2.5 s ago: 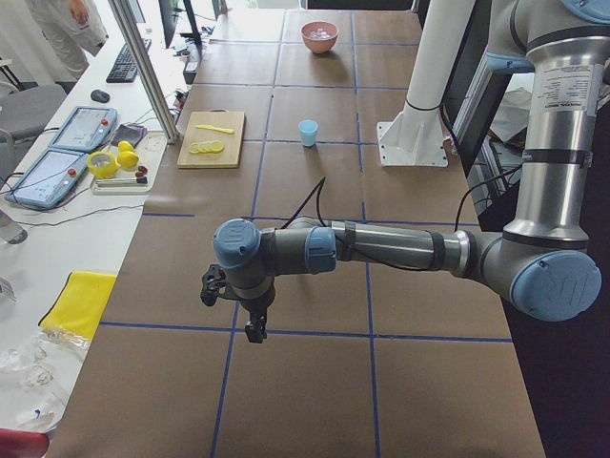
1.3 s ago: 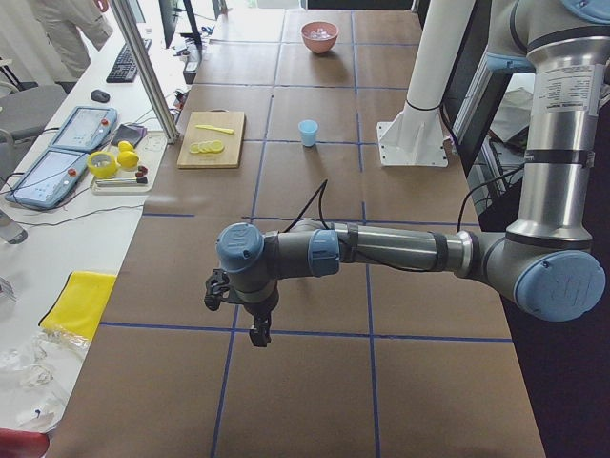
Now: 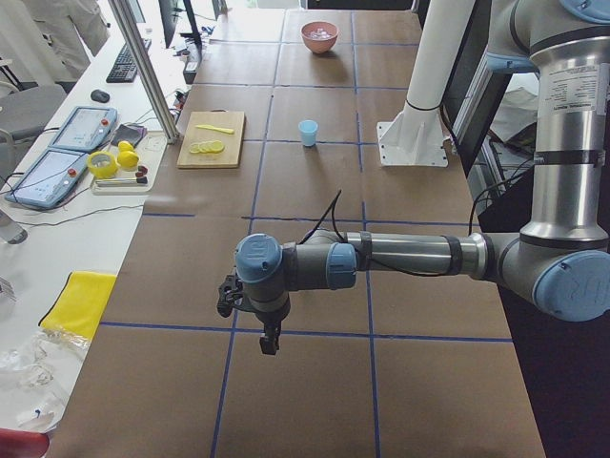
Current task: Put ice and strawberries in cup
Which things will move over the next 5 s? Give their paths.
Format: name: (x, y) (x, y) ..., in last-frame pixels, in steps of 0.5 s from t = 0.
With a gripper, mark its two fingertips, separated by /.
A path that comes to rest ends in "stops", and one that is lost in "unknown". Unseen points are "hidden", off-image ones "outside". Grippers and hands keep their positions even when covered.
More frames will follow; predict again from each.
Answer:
clear ice cube: (323, 36) (323, 36) (323, 36) (323, 36) (323, 36) (323, 36) (323, 36) (321, 33) (319, 30) (318, 58) (316, 85)
robot's left gripper: (275, 347)/(282, 312) (273, 349)/(283, 314) (273, 348)/(283, 314) (273, 348)/(283, 313) (273, 347)/(283, 312) (273, 347)/(283, 312) (273, 347)/(284, 312) (274, 347)/(284, 313) (278, 342)/(288, 307) (281, 336)/(291, 302) (288, 328)/(298, 294)
robot's right gripper: (319, 8)/(319, 1) (322, 22)/(324, 15) (325, 30)/(329, 24) (326, 35)/(331, 28) (325, 38)/(329, 32) (323, 40)/(327, 34) (324, 40)/(326, 36) (323, 37)/(324, 36) (320, 30)/(320, 29) (319, 54)/(321, 53) (315, 92)/(317, 91)

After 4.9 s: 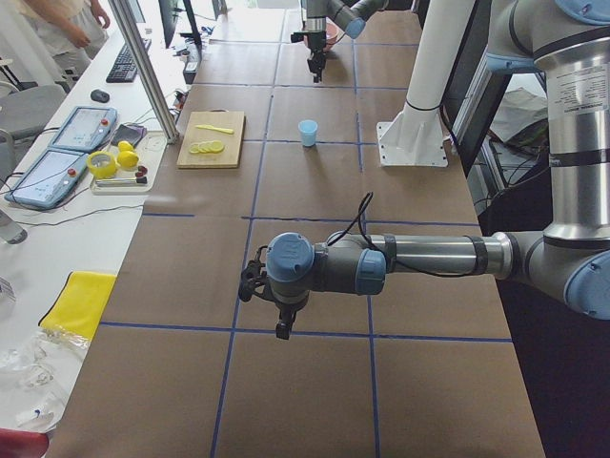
clear ice cube: (316, 81) (313, 96) (310, 112) (308, 119) hidden hidden hidden hidden hidden hidden hidden
robot's left gripper: (286, 330)/(296, 296) (292, 323)/(302, 290) (294, 322)/(304, 288) (295, 321)/(305, 287) (296, 319)/(306, 285) (297, 320)/(307, 286) (302, 320)/(311, 287) stops
robot's right gripper: (318, 83)/(320, 82) (311, 110)/(314, 109) (306, 121)/(309, 119) (304, 123)/(312, 119) (299, 105)/(309, 100) (302, 63)/(309, 58) (315, 35)/(316, 28) (319, 31)/(318, 22) (321, 33)/(320, 23) (317, 36)/(318, 27) (317, 36)/(318, 29)

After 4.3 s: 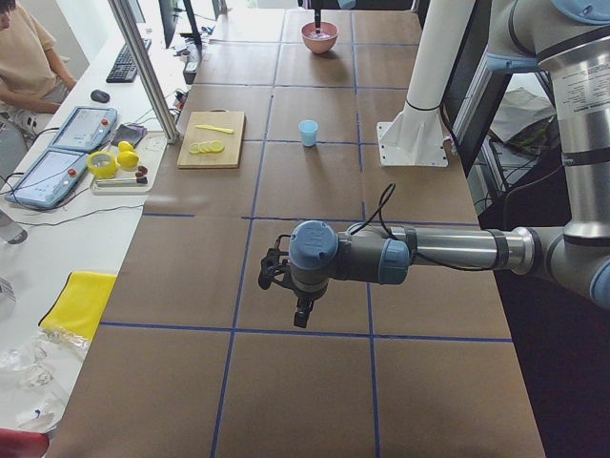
clear ice cube: (318, 35) (318, 35) (318, 35) (319, 34) (320, 31) (320, 36) (320, 58) (319, 81) (313, 103) (309, 117) hidden
robot's right gripper: (319, 35)/(319, 26) (317, 36)/(317, 29) (319, 38)/(319, 30) (320, 38)/(320, 31) (322, 36)/(322, 34) (321, 31)/(321, 29) (319, 44)/(320, 42) (320, 82)/(322, 80) (312, 111)/(315, 109) (308, 125)/(311, 123) (306, 127)/(313, 123)

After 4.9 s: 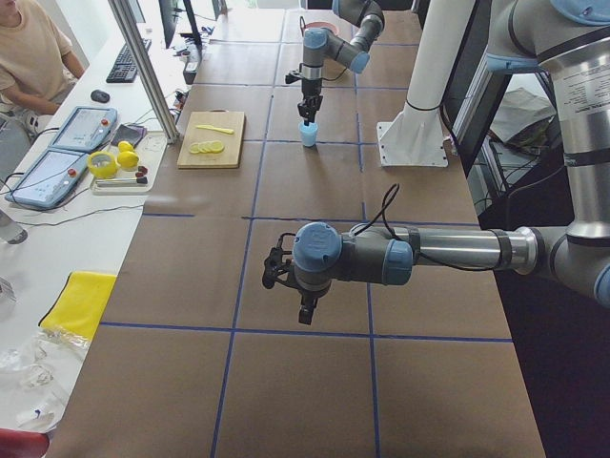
robot's right gripper: (307, 127)/(312, 124) (301, 119)/(310, 114) (304, 72)/(310, 67) (315, 38)/(315, 31) (318, 30)/(317, 23) (319, 34)/(318, 26) (315, 37)/(315, 29) (314, 38)/(314, 31) (314, 38)/(314, 32) (314, 37)/(314, 34) (311, 29)/(310, 27)

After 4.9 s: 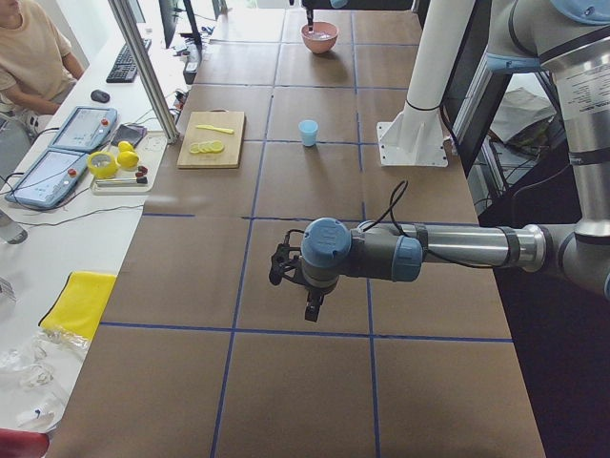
clear ice cube: (311, 32) (313, 42) (315, 52) (314, 70) (312, 95) (310, 121) hidden hidden hidden hidden hidden
robot's left gripper: (313, 312)/(321, 278) (315, 311)/(323, 277) (315, 311)/(323, 277) (315, 311)/(323, 277) (315, 311)/(323, 277) (315, 310)/(323, 277) (315, 311)/(323, 277) (316, 309)/(323, 276) (317, 294)/(322, 263) (310, 276)/(313, 249) (306, 265)/(308, 241)
robot's right gripper: (312, 33)/(312, 30) (310, 22)/(310, 20) (312, 40)/(313, 38) (314, 83)/(317, 81) (310, 117)/(313, 115) (308, 124)/(311, 122) (307, 125)/(311, 122) (303, 120)/(310, 115) (304, 75)/(314, 70) (314, 39)/(320, 32) (320, 28)/(323, 21)

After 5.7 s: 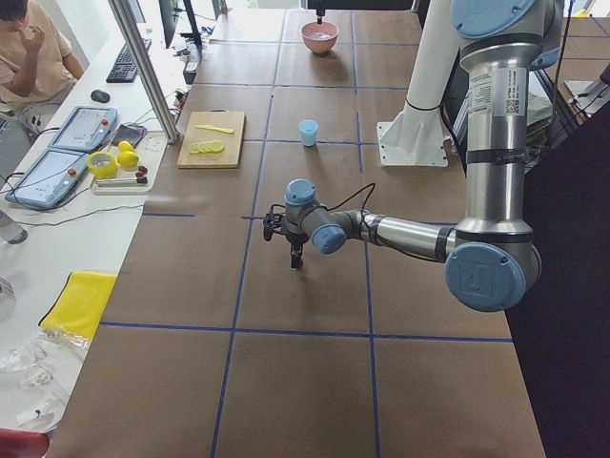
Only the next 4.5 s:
robot's left gripper: (295, 267)/(298, 245) (297, 271)/(298, 249) (298, 273)/(299, 256) (298, 266)/(299, 258) (301, 220)/(302, 212) (309, 150)/(308, 143) (308, 124)/(307, 117) (305, 125)/(303, 119) (307, 125)/(306, 119) (308, 128)/(306, 116)

